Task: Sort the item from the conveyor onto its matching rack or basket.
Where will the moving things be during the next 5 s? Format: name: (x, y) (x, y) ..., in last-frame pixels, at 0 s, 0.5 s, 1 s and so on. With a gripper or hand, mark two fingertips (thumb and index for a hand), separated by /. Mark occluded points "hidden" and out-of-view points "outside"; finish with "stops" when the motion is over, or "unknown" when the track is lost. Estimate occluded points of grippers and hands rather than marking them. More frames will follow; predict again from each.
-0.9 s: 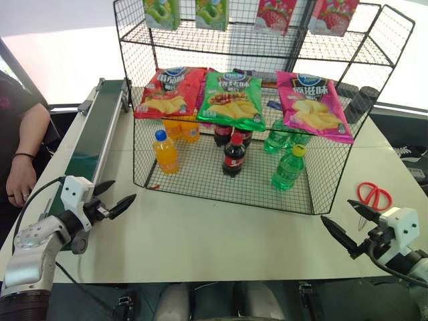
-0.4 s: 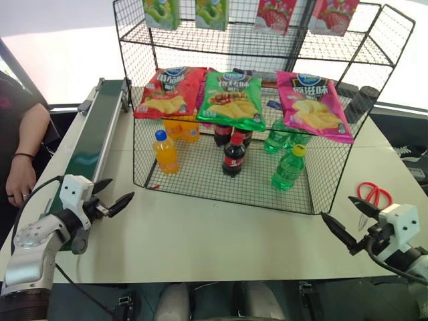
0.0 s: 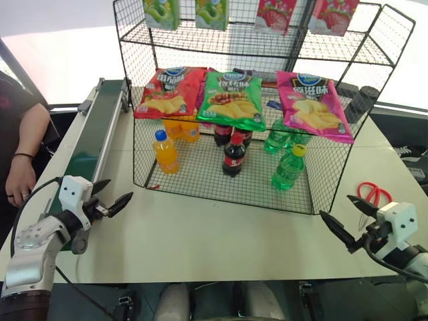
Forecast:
green soda bottle with yellow cap: (288, 169) (288, 169) (288, 169) (284, 172) (175, 140) (77, 75) (90, 67) (97, 79) (90, 96) (80, 116) (71, 134)
left gripper: (111, 179)/(133, 192) (112, 180)/(134, 193) (110, 179)/(132, 191) (110, 177)/(133, 188) (110, 177)/(134, 187) (106, 178)/(130, 187) (56, 179)/(86, 173) (7, 183)/(82, 168) (4, 186)/(82, 169) (6, 183)/(82, 168) (9, 179)/(83, 166)
right gripper: (319, 211)/(346, 195) (318, 209)/(346, 193) (312, 205)/(340, 190) (311, 205)/(338, 189) (309, 202)/(336, 187) (298, 198)/(325, 181) (268, 196)/(291, 177) (241, 203)/(262, 181) (229, 209)/(249, 184) (221, 213)/(238, 185) (213, 216)/(229, 185)
person's hand: (31, 189)/(26, 203) outside (278, 155)/(290, 160) (288, 155)/(300, 155) (157, 111)/(178, 98) (55, 51)/(75, 44) (73, 51)/(89, 45) (60, 43)/(88, 41) (21, 186)/(12, 199) (29, 188)/(20, 203) (36, 190)/(27, 207)

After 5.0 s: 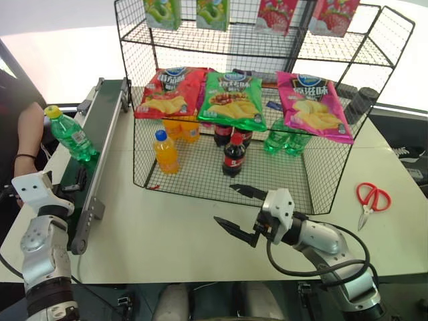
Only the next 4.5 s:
green soda bottle with yellow cap: (71, 134) (59, 158) (59, 142) (160, 168) (220, 181) (238, 179) (272, 163) (289, 162) stops
left gripper: (9, 179)/(83, 166) (22, 171)/(79, 163) (40, 148)/(84, 144) (154, 165)/(177, 179) (218, 173)/(230, 201) (223, 175)/(236, 203) (202, 171)/(217, 194) (208, 165)/(225, 191) (205, 170)/(222, 195) (201, 175)/(218, 199)
right gripper: (213, 216)/(229, 185) (212, 216)/(227, 185) (213, 211)/(230, 179) (215, 200)/(229, 169) (215, 200)/(230, 169) (224, 190)/(242, 169) (258, 166)/(283, 157) (277, 160)/(303, 159) (276, 162)/(305, 159) (275, 165)/(306, 159)

